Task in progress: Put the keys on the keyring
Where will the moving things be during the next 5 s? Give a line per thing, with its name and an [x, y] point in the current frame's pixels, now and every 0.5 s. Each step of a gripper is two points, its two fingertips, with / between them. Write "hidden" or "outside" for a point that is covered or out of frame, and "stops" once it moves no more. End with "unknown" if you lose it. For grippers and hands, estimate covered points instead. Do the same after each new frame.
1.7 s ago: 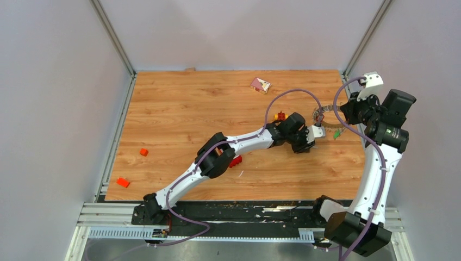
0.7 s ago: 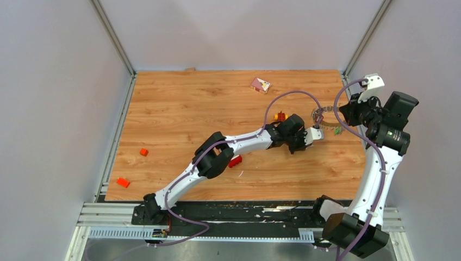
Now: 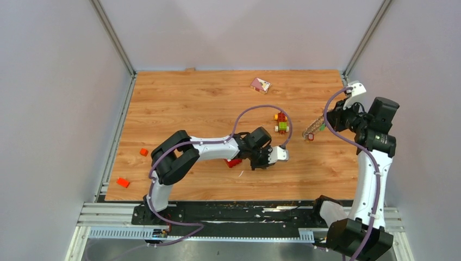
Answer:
large metal keyring with tagged keys: [314, 128] [305, 128] [301, 129] [303, 128] [301, 130] stops
robot's left gripper: [265, 168]/[265, 168] [260, 168]/[260, 168] [259, 164]/[259, 170] [257, 165]/[256, 173] [258, 165]/[258, 172] stops
robot's right gripper: [324, 114]/[325, 114] [313, 116]/[314, 116] [312, 117]/[312, 117] [311, 117]/[312, 117] [310, 118]/[311, 118] stops

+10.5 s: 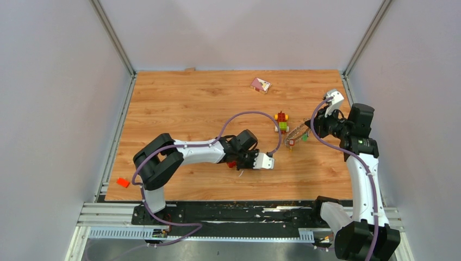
large metal keyring with tagged keys: [297, 134] [297, 134] [281, 140] [265, 145] [260, 143] [254, 145] stops
robot's left gripper: [252, 167]/[252, 167] [251, 167]/[251, 167] [254, 151]/[254, 151] [250, 140]/[250, 140] [249, 132]/[249, 132] [247, 129]/[247, 129] stops
robot's right gripper: [306, 122]/[306, 122] [305, 122]/[306, 122] [292, 125]/[293, 125] [270, 132]/[271, 131] [260, 134]/[261, 134] [255, 135]/[255, 134] [252, 134]/[252, 133] stops

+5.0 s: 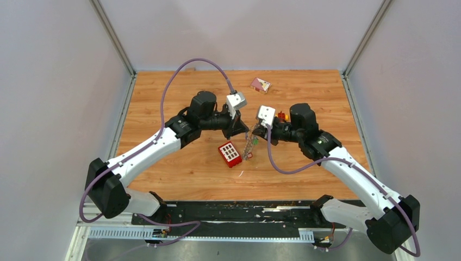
large metal keyring with tagged keys: [251, 143] [250, 146] [250, 146] [250, 147] [249, 149] [247, 153] [247, 153] [248, 152] [245, 153] stops
robot's left gripper: [248, 129]/[248, 129] [248, 131]/[248, 131] [249, 132]/[249, 132] [246, 129]/[248, 132] [243, 128]/[244, 139] [247, 135]/[246, 141] [247, 138]/[247, 141] [248, 140]/[248, 140] [246, 140]/[246, 140] [240, 144]/[240, 144] [244, 144]/[244, 144]
robot's right gripper: [252, 133]/[253, 132] [252, 134]/[253, 133] [253, 135]/[253, 134] [252, 136]/[252, 135] [251, 139]/[251, 138] [249, 142]/[249, 141] [249, 142]/[249, 142] [249, 142]/[249, 141] [249, 142]/[250, 139] [248, 144]/[248, 137] [245, 146]/[245, 140]

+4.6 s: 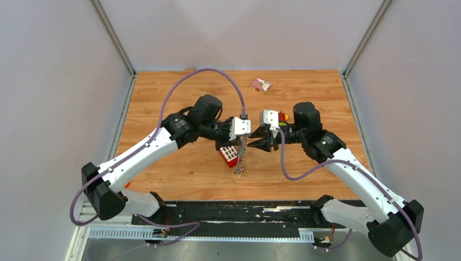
robot's left gripper: [241, 145]/[241, 145] [244, 143]/[244, 143] [244, 144]/[244, 144] [244, 144]/[244, 144] [239, 135]/[239, 141] [241, 138]/[241, 146] [244, 138]/[243, 142] [244, 141]/[244, 141] [241, 143]/[241, 143] [237, 145]/[237, 145] [238, 145]/[238, 145]

